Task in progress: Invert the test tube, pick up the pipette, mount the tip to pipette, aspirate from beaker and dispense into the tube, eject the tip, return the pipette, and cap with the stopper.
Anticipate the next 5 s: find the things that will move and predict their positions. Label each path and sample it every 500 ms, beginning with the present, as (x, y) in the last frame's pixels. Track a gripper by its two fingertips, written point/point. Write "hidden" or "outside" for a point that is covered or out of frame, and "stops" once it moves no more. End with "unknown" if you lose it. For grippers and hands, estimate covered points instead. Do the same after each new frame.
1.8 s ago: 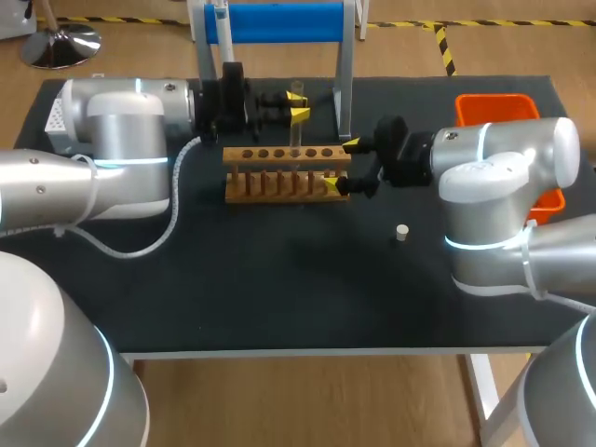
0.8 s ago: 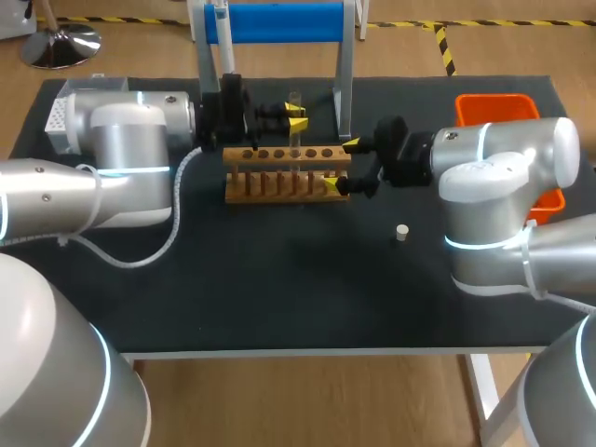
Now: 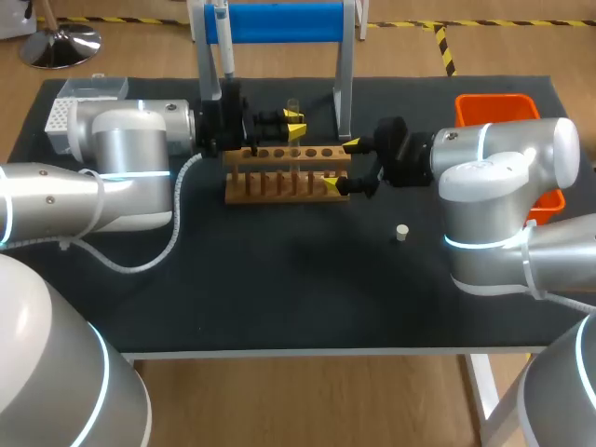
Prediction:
robot's left gripper: (304, 120)/(306, 126) (294, 105)/(302, 130) (243, 106)/(257, 131) (206, 118)/(225, 146) (173, 123)/(198, 149) (59, 148)/(98, 165) (37, 146)/(83, 160) (36, 140)/(82, 155) (40, 130)/(83, 143) (36, 118)/(78, 129) (41, 109)/(82, 119)

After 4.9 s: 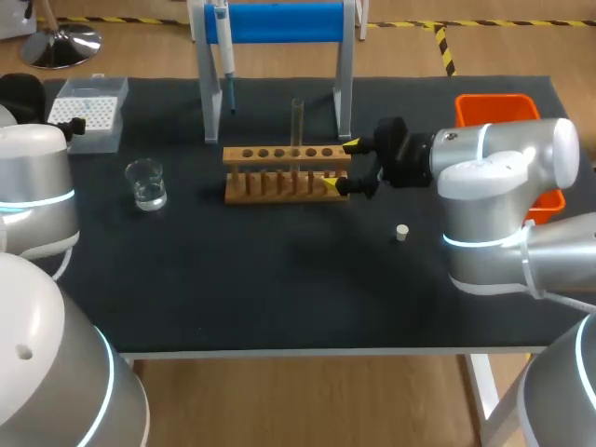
robot's left gripper: (40, 110)/(81, 120) (46, 106)/(86, 115) (54, 104)/(93, 113) (60, 103)/(98, 111) (64, 99)/(101, 107) (75, 99)/(92, 102) (77, 97)/(93, 100) (78, 99)/(93, 101) (80, 100)/(95, 102) (86, 101)/(89, 101) (84, 95)/(86, 95)

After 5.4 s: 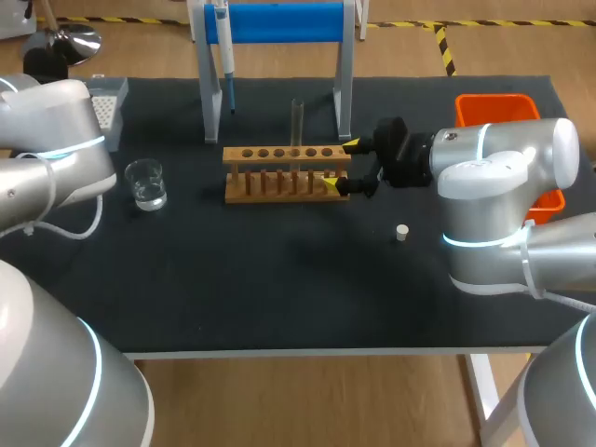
translucent blue pipette tip: hidden hidden (101, 81) (134, 99) (167, 117) (210, 127) (258, 132) (289, 129) (291, 130) stops
robot's left gripper: (80, 86)/(83, 86) (80, 69)/(83, 70) (103, 66)/(105, 68) (90, 67)/(92, 69) (158, 93)/(160, 96) (223, 113)/(224, 116) (265, 118)/(266, 121) (296, 115)/(297, 118) (303, 116)/(304, 118) stops
robot's right gripper: (323, 182)/(340, 151) (323, 182)/(340, 151) (323, 182)/(340, 151) (323, 182)/(340, 151) (323, 182)/(340, 151) (323, 182)/(340, 151) (323, 182)/(340, 151) (323, 182)/(340, 151) (323, 182)/(340, 151) (324, 178)/(340, 147) (350, 175)/(357, 140)

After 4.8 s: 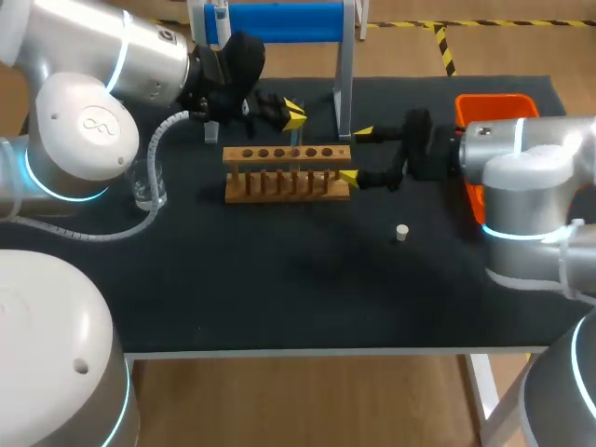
translucent blue pipette tip: (294, 131) (294, 131) (294, 131) (294, 131) (294, 131) (294, 131) (294, 131) (294, 131) (298, 133) (339, 143) (413, 156)
robot's left gripper: (303, 116)/(304, 119) (303, 116)/(304, 119) (303, 116)/(304, 119) (303, 116)/(304, 119) (303, 116)/(304, 119) (303, 116)/(304, 119) (303, 116)/(304, 119) (303, 116)/(304, 119) (302, 113)/(305, 121) (297, 100)/(310, 135) (296, 99)/(310, 136)
robot's right gripper: (338, 174)/(350, 140) (365, 180)/(364, 144) (359, 177)/(349, 139) (332, 173)/(323, 137) (306, 166)/(301, 129) (289, 154)/(286, 120) (277, 149)/(274, 118) (275, 138)/(274, 128) (279, 135)/(278, 133) (321, 148)/(321, 145) (395, 162)/(394, 159)

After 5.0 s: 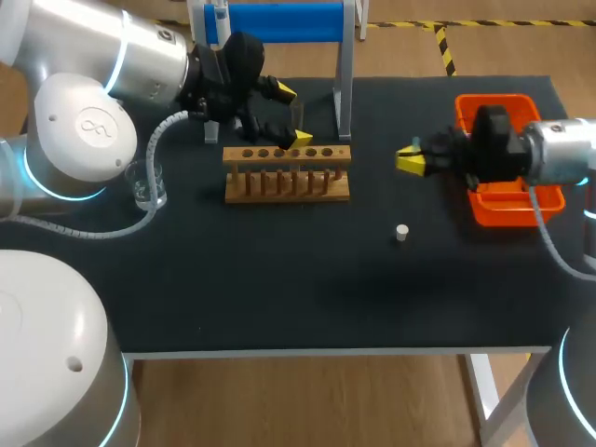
translucent blue pipette tip: (413, 156) (446, 163) stops
robot's left gripper: (296, 99)/(310, 136) (296, 99)/(310, 136) (296, 100)/(310, 136) (248, 88)/(269, 120) (173, 61)/(205, 86) (163, 57)/(202, 77) (169, 52)/(210, 69) (173, 41)/(216, 52) (180, 28)/(223, 36) (194, 27)/(238, 32) (205, 28)/(248, 32)
robot's right gripper: (395, 162)/(394, 159) (426, 169)/(426, 167) stops

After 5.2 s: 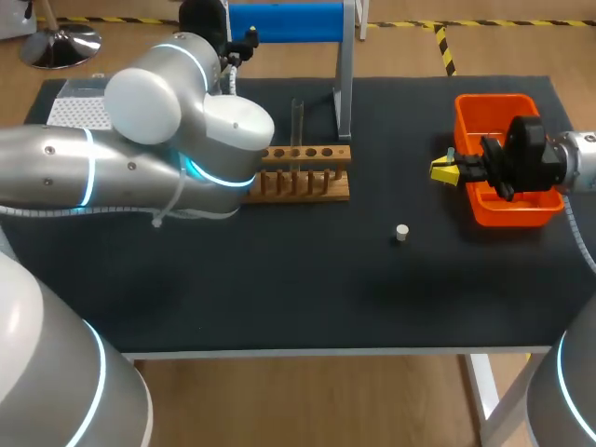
white and blue pipette: (225, 51) hidden hidden hidden hidden hidden hidden hidden hidden (213, 34) (224, 35)
robot's left gripper: (207, 26)/(250, 29) (216, 25)/(239, 26) (214, 24)/(235, 25) (215, 24)/(234, 24) (215, 24)/(233, 24) (216, 24)/(233, 24) (218, 21)/(229, 20) (223, 6)/(235, 7) (223, 1)/(235, 4) (210, 4)/(220, 8) (229, 5)/(236, 13)

